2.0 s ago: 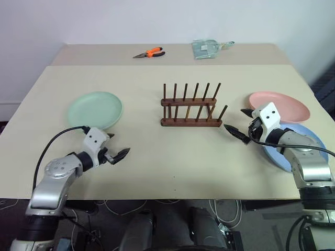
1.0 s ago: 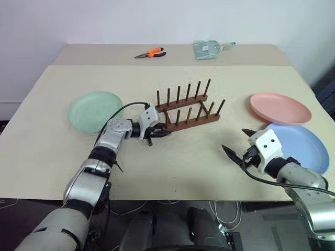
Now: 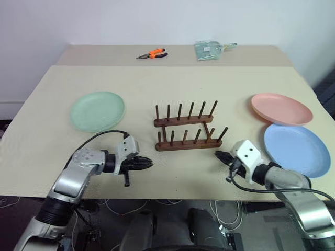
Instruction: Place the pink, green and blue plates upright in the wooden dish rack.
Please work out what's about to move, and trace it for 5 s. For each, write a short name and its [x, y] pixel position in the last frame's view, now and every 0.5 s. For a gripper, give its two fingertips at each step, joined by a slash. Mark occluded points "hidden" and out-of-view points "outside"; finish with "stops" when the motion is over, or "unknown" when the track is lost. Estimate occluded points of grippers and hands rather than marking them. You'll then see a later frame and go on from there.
wooden dish rack: [188, 130] [190, 115] [188, 110] stops
pink plate: [280, 108] [280, 108] [280, 108] [278, 106] [259, 91] [236, 74] [223, 71] [217, 89] stops
left gripper: [152, 161]/[153, 164] [164, 134]/[166, 136] [159, 129]/[161, 131] [174, 133]/[176, 136] [174, 134]/[176, 137] [170, 134]/[172, 137] [165, 132]/[169, 137] [127, 124]/[139, 131] [8, 115]/[29, 109] [48, 117]/[58, 116] [80, 118]/[82, 122]
right gripper: [215, 154]/[216, 151] [212, 134]/[214, 132] [234, 122]/[249, 105] [256, 110]/[262, 103] [250, 88]/[252, 84] [236, 63]/[238, 60] [226, 51]/[228, 49] [211, 62]/[217, 55] [172, 113]/[185, 83] [162, 126]/[174, 96] [154, 136]/[165, 107]

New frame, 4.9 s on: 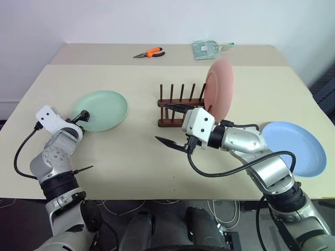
green plate: [100, 111] [109, 100] [137, 64] [150, 67] [181, 50] [196, 66] [194, 81] [192, 89] [193, 90] stops
blue plate: [294, 149] [294, 149] [294, 149] [294, 149] [294, 149] [294, 149] [294, 149] [294, 148] [296, 143] [297, 139] [282, 103]
left gripper: [80, 118]/[82, 122] [85, 103]/[87, 106] [107, 58]/[109, 61] [117, 48]/[120, 52] [102, 83]/[117, 88] [140, 121]/[152, 132] [152, 129]/[162, 142] [154, 130]/[165, 143] [165, 134]/[174, 149] [175, 138]/[183, 154] [171, 134]/[178, 150]
right gripper: [155, 136]/[165, 107] [153, 134]/[163, 104] [150, 121]/[155, 90] [155, 98]/[155, 90] [177, 69]/[179, 68] [190, 72]/[193, 71] [186, 72]/[197, 71] [188, 73]/[208, 67] [222, 93]/[236, 88] [256, 113]/[263, 109] [270, 91]/[273, 88]

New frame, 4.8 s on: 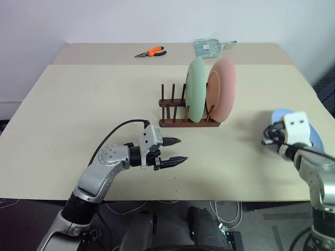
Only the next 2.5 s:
blue plate: [297, 136] [232, 75] [165, 41] [166, 61] [167, 82] [167, 90]
left gripper: [181, 141]/[188, 158] [151, 126]/[161, 140] [125, 116]/[137, 127] [124, 120]/[135, 131] [123, 124]/[134, 135] [123, 127]/[133, 138]
right gripper: [276, 124]/[280, 122] [225, 53]/[228, 52] [170, 9]/[175, 7] [198, 38]/[211, 30] [225, 66]/[247, 53] [243, 104]/[267, 89]

